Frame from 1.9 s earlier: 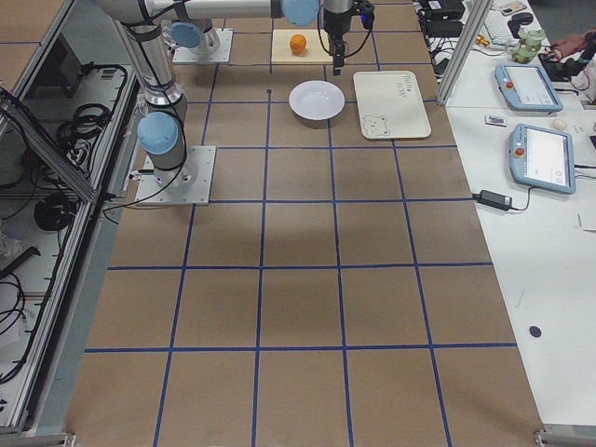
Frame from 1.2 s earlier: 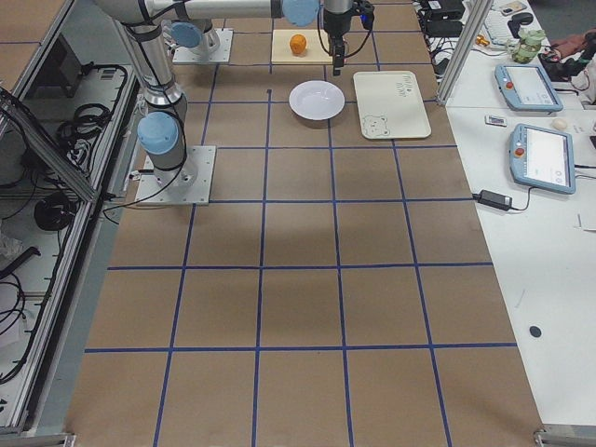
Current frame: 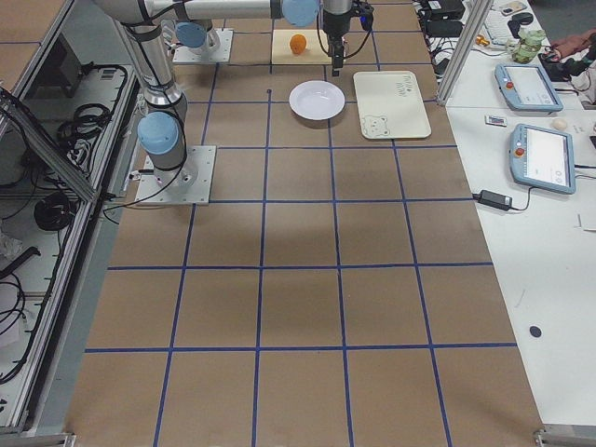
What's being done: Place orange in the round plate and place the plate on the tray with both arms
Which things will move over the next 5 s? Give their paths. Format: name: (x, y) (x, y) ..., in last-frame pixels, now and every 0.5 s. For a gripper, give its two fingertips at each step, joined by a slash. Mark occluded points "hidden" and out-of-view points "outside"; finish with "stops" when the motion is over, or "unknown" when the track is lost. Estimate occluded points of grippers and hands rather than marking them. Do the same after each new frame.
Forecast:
orange: (298, 44) (298, 44) (304, 42) (312, 39) (315, 51) (317, 69) (318, 85) (318, 89) (318, 94) hidden hidden
left gripper: outside (295, 42)/(300, 37) (303, 42)/(305, 36) (312, 43)/(311, 36) (317, 55)/(313, 48) (320, 73)/(314, 66) (323, 88)/(315, 80) outside outside outside outside
right gripper: (335, 76)/(336, 69) (335, 76)/(336, 69) (335, 76)/(336, 69) (334, 76)/(335, 69) (334, 76)/(335, 69) (334, 76)/(335, 69) (335, 77)/(336, 69) (338, 79)/(338, 72) (342, 82)/(341, 75) (337, 94)/(337, 86) (330, 110)/(330, 102)

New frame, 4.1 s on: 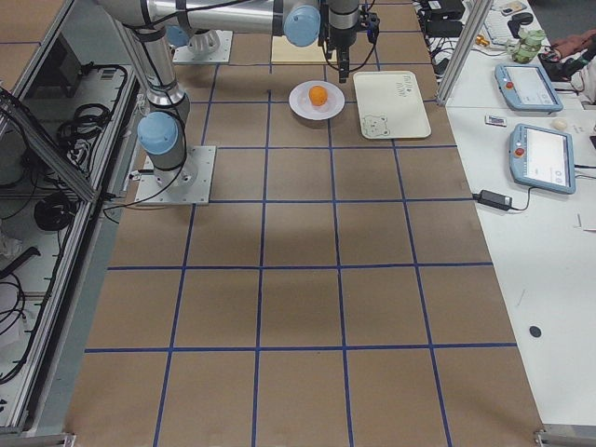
white round plate: (317, 100) (317, 100) (317, 100) (317, 100) (317, 100) (317, 100) (317, 100) (326, 95) (349, 93) (377, 93) (397, 95)
right gripper: (343, 83)/(342, 75) (335, 99)/(335, 91) (328, 115)/(328, 106) (321, 127)/(321, 118) (316, 127)/(317, 118) (311, 127)/(312, 117) (310, 124)/(311, 118) (318, 119)/(319, 114) (337, 116)/(338, 111) (364, 117)/(365, 113) (382, 117)/(384, 112)

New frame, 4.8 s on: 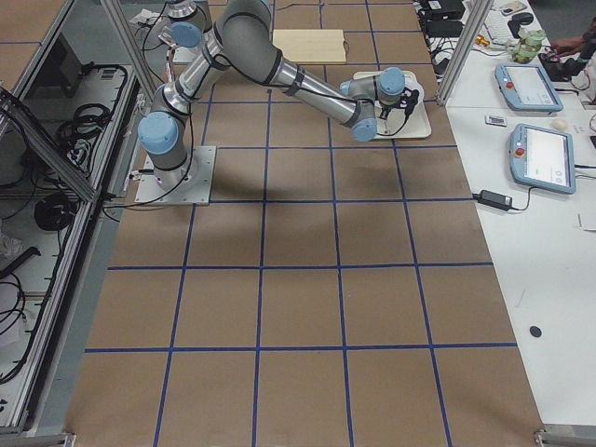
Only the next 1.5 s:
right gripper: (383, 118)/(384, 114) (382, 114)/(383, 108) (381, 110)/(383, 103) (380, 105)/(383, 97)

